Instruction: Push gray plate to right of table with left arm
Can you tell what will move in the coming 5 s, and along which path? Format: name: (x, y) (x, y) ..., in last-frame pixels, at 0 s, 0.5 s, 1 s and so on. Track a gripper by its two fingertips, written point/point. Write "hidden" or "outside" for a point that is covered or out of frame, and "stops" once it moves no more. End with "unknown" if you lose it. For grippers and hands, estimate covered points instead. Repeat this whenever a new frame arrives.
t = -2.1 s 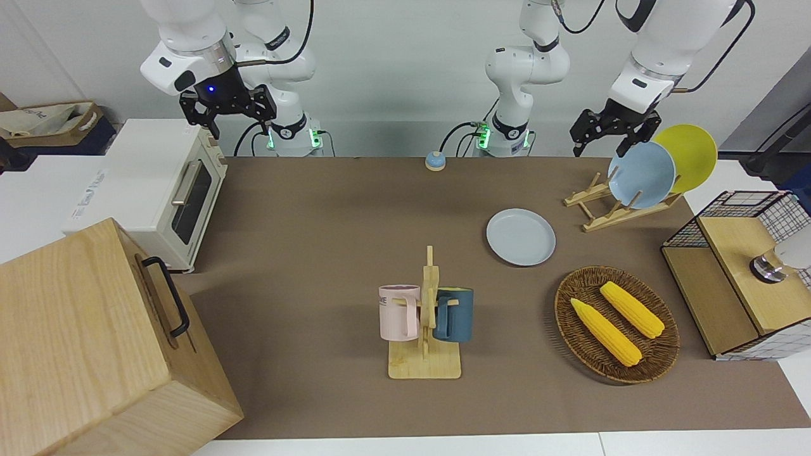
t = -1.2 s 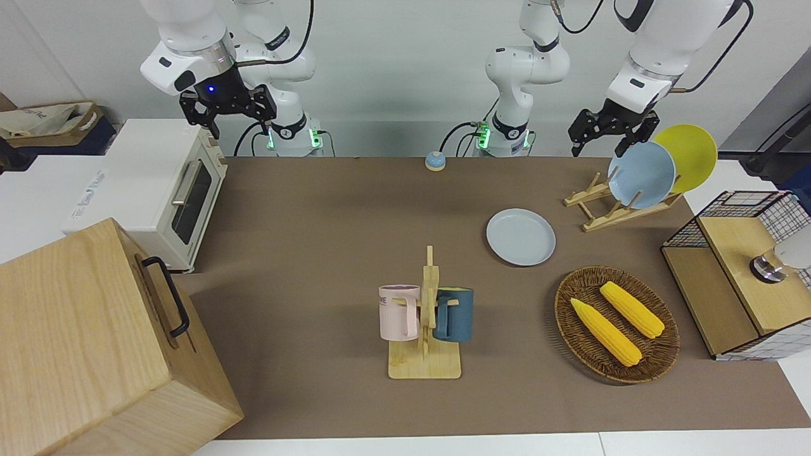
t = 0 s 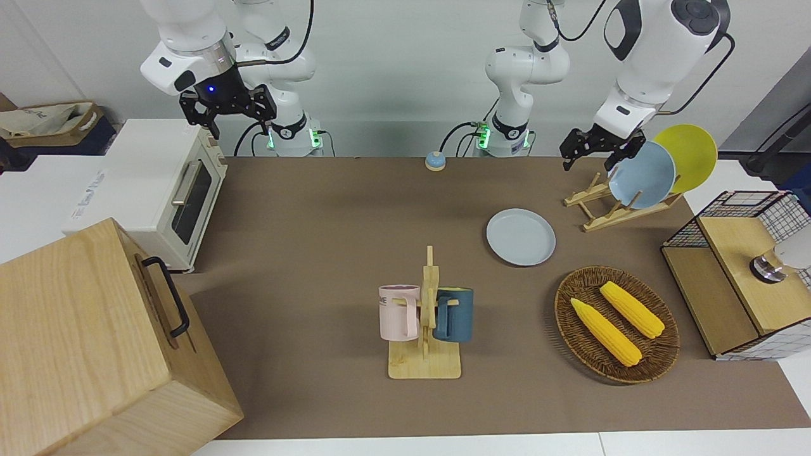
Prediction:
robot's left gripper: (566, 170)/(604, 169) (558, 186)/(595, 186) (550, 201)/(585, 201) (544, 212)/(577, 211) (539, 218)/(570, 217) (533, 223)/(564, 222) (531, 228)/(561, 226) (531, 231)/(561, 230) (536, 233)/(556, 232) (546, 234)/(547, 234) (546, 235)/(547, 235)

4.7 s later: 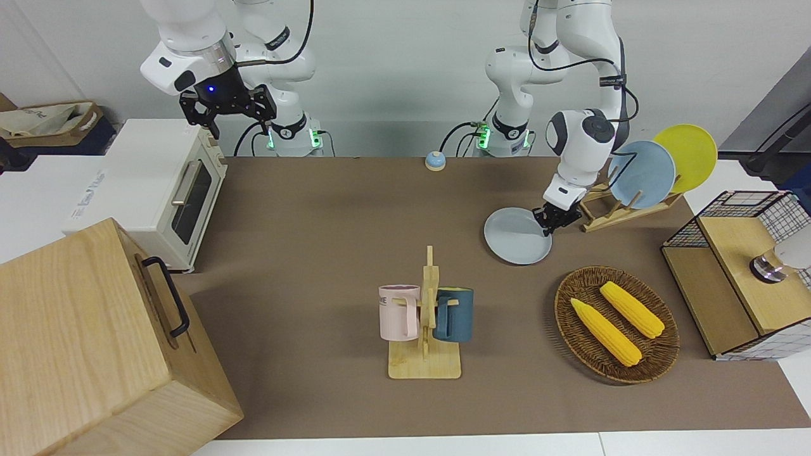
gray plate: (518, 236) (515, 236) (509, 236) (491, 236) (470, 236) (448, 235) (426, 234) (403, 234) (381, 231) (361, 228) (347, 227)
robot's left gripper: (546, 234)/(547, 234) (546, 235)/(547, 235) (536, 235)/(536, 235) (520, 234)/(520, 234) (501, 235)/(502, 235) (479, 233)/(479, 233) (455, 232)/(455, 232) (430, 230)/(431, 230) (410, 227)/(410, 227) (390, 222)/(390, 222) (376, 222)/(376, 222)

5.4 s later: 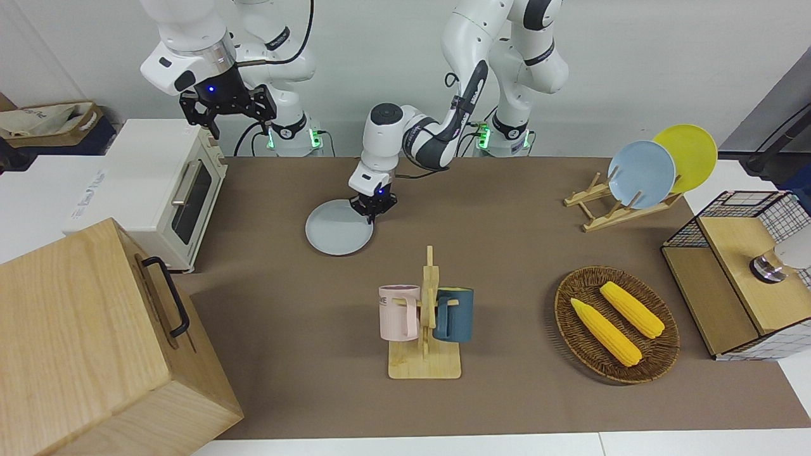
robot's left gripper: (370, 223)/(370, 223) (360, 225)/(377, 223) (354, 224)/(383, 220) (360, 225)/(390, 221) (383, 224)/(415, 220) (421, 215)/(454, 213) (457, 207)/(492, 205) (485, 200)/(520, 199) (523, 187)/(559, 188) (558, 168)/(597, 169) (577, 154)/(618, 156)

